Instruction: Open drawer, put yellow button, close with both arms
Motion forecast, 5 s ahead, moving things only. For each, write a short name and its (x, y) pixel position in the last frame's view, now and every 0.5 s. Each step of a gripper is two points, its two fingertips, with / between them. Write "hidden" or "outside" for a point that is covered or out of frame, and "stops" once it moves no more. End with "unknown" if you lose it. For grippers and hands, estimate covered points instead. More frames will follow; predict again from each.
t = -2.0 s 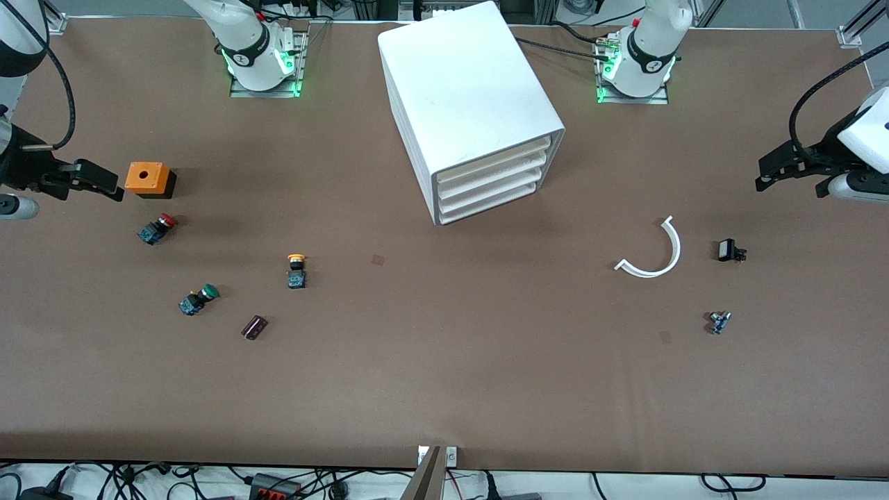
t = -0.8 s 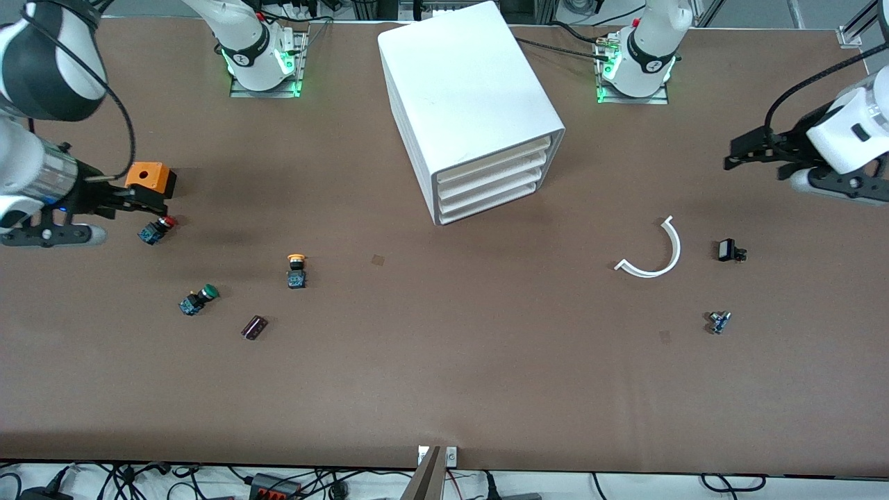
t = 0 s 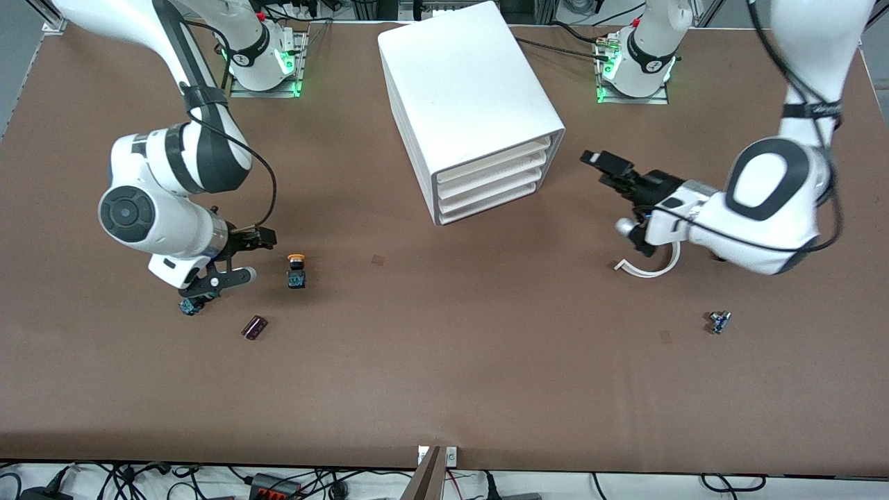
yellow push button: (296, 271) (296, 271) (296, 271) (296, 271) (296, 271) (296, 273) (294, 294) (335, 276) (408, 246) (459, 212) (487, 203)
white cabinet drawer: (495, 156) (495, 156) (495, 156) (495, 156) (496, 162) (502, 180) stops
robot's left gripper: (582, 156)/(598, 176) (540, 168)/(544, 188) (522, 158)/(522, 173) (515, 150)/(514, 157) (517, 159)/(517, 163) (532, 197)/(532, 201) (541, 209)/(541, 220) (584, 205)/(594, 222) (641, 214)/(676, 230) (673, 250)/(716, 264) (674, 264)/(718, 276)
robot's right gripper: (226, 255)/(268, 246) (244, 261)/(284, 252) (262, 275)/(299, 268) (272, 276)/(308, 270) (277, 274)/(309, 269) (286, 276)/(301, 273) (284, 306)/(302, 303) (319, 294)/(338, 287) (398, 244)/(418, 238) (448, 211)/(468, 204) (475, 205)/(494, 199)

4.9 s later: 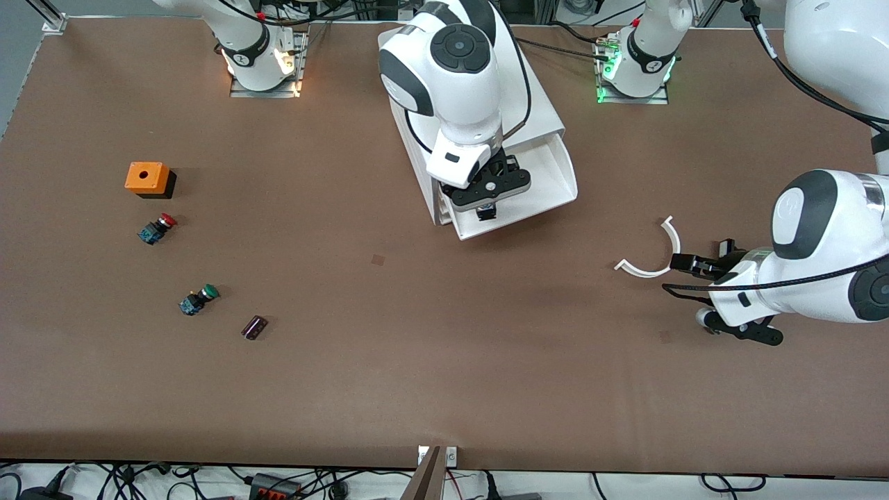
yellow push button: (485, 204) (496, 197) (500, 192) (500, 192) (500, 192) (500, 192) (500, 192) hidden hidden hidden hidden
white cabinet drawer: (507, 185) (507, 185) (507, 185) (507, 185) (507, 185) (507, 185) (506, 184) (502, 174) (497, 164) (495, 156) (495, 156)
robot's left gripper: (674, 264)/(718, 276) (673, 266)/(718, 274) (672, 266)/(717, 274) (671, 266)/(715, 274) (663, 269)/(708, 277) (593, 276)/(635, 274) (529, 251)/(568, 243) (504, 221)/(542, 215) (493, 190)/(532, 185) (489, 179)/(527, 175) (487, 175)/(525, 171)
robot's right gripper: (472, 206)/(491, 200) (483, 199)/(501, 193) (488, 195)/(505, 189) (481, 196)/(509, 187) (459, 203)/(503, 191) (339, 258)/(389, 254) (207, 294)/(257, 299) (166, 287)/(215, 295) (85, 258)/(134, 270) (27, 224)/(81, 229) (36, 207)/(90, 212)

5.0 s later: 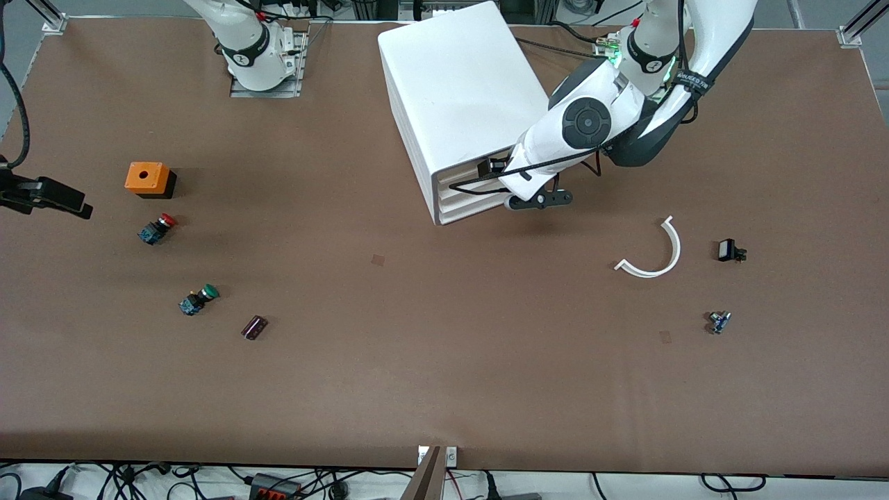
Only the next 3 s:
robot's left gripper: (487, 175)/(525, 171) (520, 204)/(561, 200) (609, 234)/(656, 236) (714, 228)/(766, 235) (754, 203)/(810, 209) (751, 186)/(806, 191) (749, 186)/(804, 192)
robot's right gripper: (34, 208)/(88, 213) (49, 189)/(103, 193) stops

